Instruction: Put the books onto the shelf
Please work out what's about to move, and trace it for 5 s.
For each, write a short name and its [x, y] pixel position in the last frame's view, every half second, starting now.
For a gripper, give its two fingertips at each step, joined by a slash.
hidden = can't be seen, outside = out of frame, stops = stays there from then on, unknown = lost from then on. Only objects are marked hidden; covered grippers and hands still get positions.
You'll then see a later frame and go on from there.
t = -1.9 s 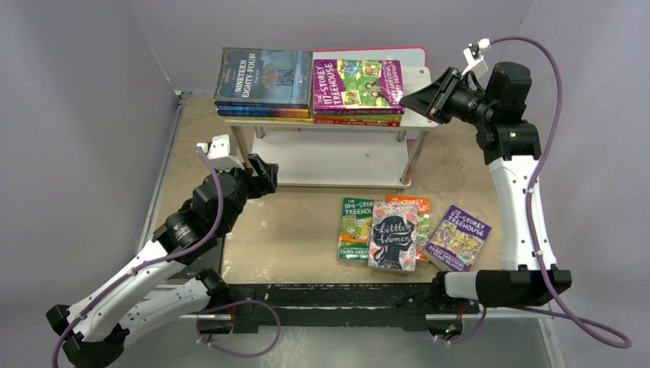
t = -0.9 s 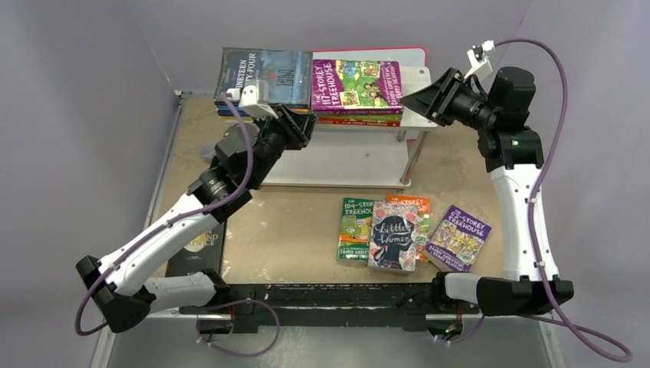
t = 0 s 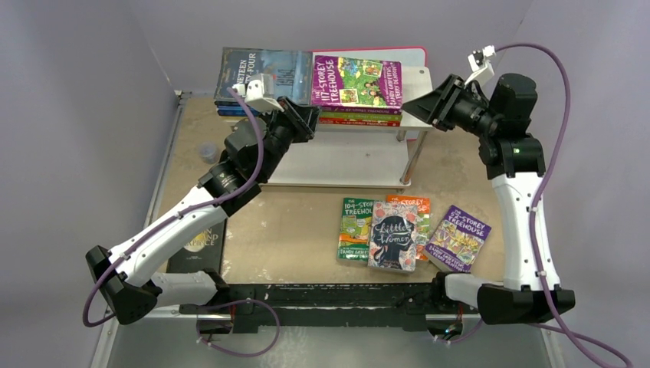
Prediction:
floral Little Women book: [393, 236] [393, 236] [393, 236] [390, 235] [374, 229] [356, 215] [338, 207] [318, 198] [290, 184] [285, 176] [286, 174]
robot's left gripper: [316, 106]/[319, 105] [306, 155]/[317, 157] [305, 198]/[323, 198] [309, 211]/[326, 208] [316, 216]/[332, 211] [330, 223]/[344, 218] [348, 222]/[351, 221] [308, 194]/[312, 192] [281, 185]/[284, 182] [282, 178]/[284, 174] [284, 174]/[285, 170]
robot's right gripper: [404, 105]/[410, 107] [431, 145]/[444, 151] [412, 198]/[433, 212] [398, 218]/[407, 225] [392, 214]/[392, 214] [379, 207]/[379, 207] [372, 207]/[372, 207] [369, 199]/[376, 203] [345, 204]/[354, 211] [319, 191]/[326, 203] [312, 185]/[313, 196]

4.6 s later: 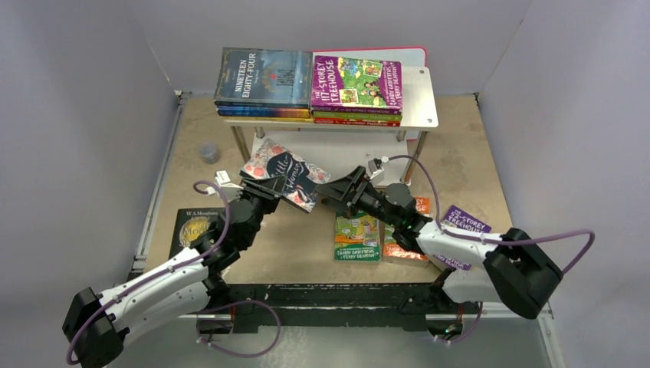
floral Little Women book: [286, 175] [285, 174] [290, 177] [295, 181] [299, 176] [299, 168] [296, 163] [296, 160] stops
robot's left gripper: [283, 178]/[285, 174] [283, 177]/[284, 173] [274, 187]/[278, 174] [225, 196]/[236, 178] [218, 192]/[238, 177] [220, 193]/[241, 180] [230, 193]/[252, 183] stops
robot's right gripper: [316, 187]/[322, 200] [310, 185]/[311, 195] [306, 191]/[306, 194] [316, 194]/[317, 197] [319, 183]/[321, 185] [318, 174]/[320, 177] [318, 166]/[320, 168] stops

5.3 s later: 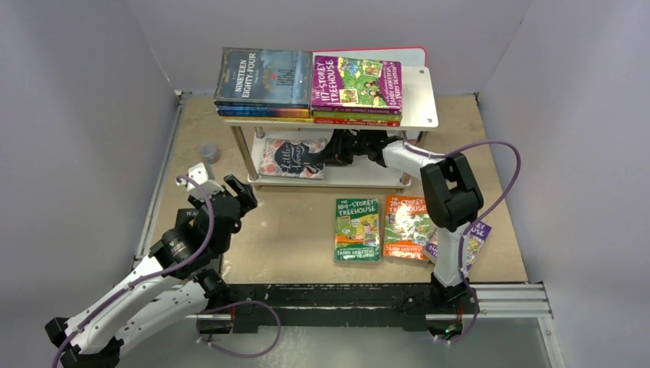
green 104-Storey Treehouse book: [357, 230] [357, 230] [357, 230] [357, 230] [357, 230] [357, 230] [357, 230] [357, 230] [351, 228] [343, 228] [337, 229]
robot's left gripper: [228, 195]/[249, 185] [228, 196]/[250, 186] [237, 200]/[258, 191] [240, 199]/[261, 190] [240, 199]/[260, 189] [240, 200]/[260, 191] [255, 210]/[274, 202] [271, 217]/[290, 211] [279, 215]/[296, 209] [278, 215]/[295, 208] [285, 211]/[303, 207]
robot's right gripper: [317, 161]/[320, 162] [319, 164]/[321, 166] [315, 159]/[325, 162] [323, 159]/[331, 161] [320, 159]/[324, 160] [321, 164]/[329, 166] [322, 202]/[332, 203] [359, 215]/[376, 218] [362, 225]/[377, 229] [359, 221]/[360, 221] [349, 219]/[350, 219]

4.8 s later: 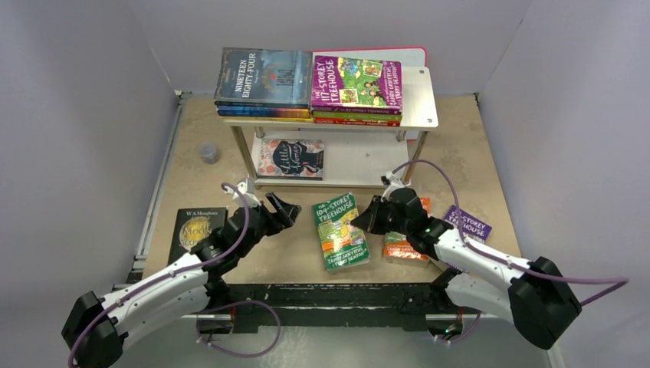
green 104-Storey Treehouse book: [341, 232] [331, 223] [328, 224] [327, 228] [321, 215] [310, 185] [305, 172] [299, 168] [291, 167] [290, 155] [288, 148]
robot's left gripper: [280, 213]/[298, 206] [284, 204]/[301, 201] [300, 211]/[313, 205] [306, 206]/[309, 206] [291, 197]/[295, 196] [283, 180]/[285, 177] [275, 171]/[276, 169] [260, 184]/[264, 174] [202, 192]/[216, 175] [211, 195]/[229, 181] [212, 196]/[230, 182]
robot's right gripper: [354, 222]/[354, 222] [344, 212]/[345, 212] [341, 209]/[341, 208] [339, 213]/[339, 213] [338, 205]/[348, 200] [341, 193]/[351, 199] [331, 185]/[333, 194] [327, 187]/[327, 189] [319, 177]/[319, 179] [314, 165]/[316, 166] [311, 154]/[313, 155]

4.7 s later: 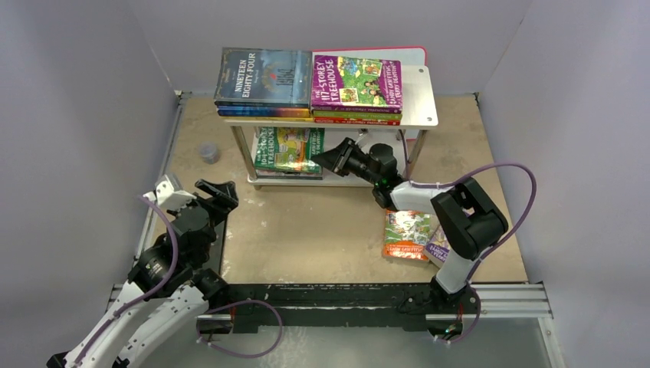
robot's left gripper: [213, 196]/[231, 182] [211, 197]/[228, 184] [216, 197]/[233, 184] [222, 197]/[239, 185] [224, 198]/[241, 185] [227, 198]/[244, 186] [231, 199]/[248, 186] stops
robot's right gripper: [313, 157]/[315, 158] [311, 155]/[313, 156] [319, 156]/[321, 158] [317, 155]/[319, 157] [319, 157]/[321, 159] [319, 155]/[321, 157] [324, 151]/[335, 156] [322, 152]/[335, 157] [314, 158]/[326, 165] [310, 160]/[321, 168] [311, 163]/[321, 170]

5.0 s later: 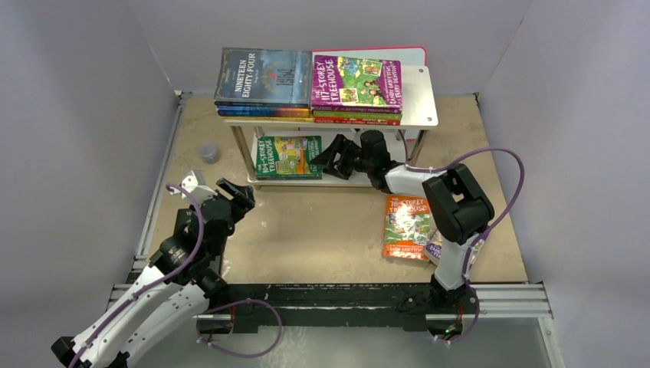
orange Treehouse book: [407, 228] [407, 228] [407, 228] [407, 228] [407, 228] [407, 228] [407, 228] [407, 228] [398, 227] [381, 227] [366, 227]
robot's left gripper: [233, 199]/[250, 187] [233, 199]/[250, 187] [233, 199]/[250, 187] [234, 199]/[250, 187] [234, 200]/[251, 188] [234, 200]/[251, 188] [237, 200]/[256, 188] [257, 200]/[274, 190] [261, 198]/[278, 189] [263, 198]/[279, 190] [277, 211]/[292, 203]
robot's right gripper: [311, 163]/[321, 170] [311, 164]/[321, 172] [311, 167]/[321, 175] [310, 171]/[322, 178] [310, 168]/[321, 174] [313, 169]/[328, 175] [344, 192]/[361, 193] [387, 198]/[410, 209] [413, 203]/[436, 220] [403, 216]/[404, 216] [382, 215]/[382, 215]

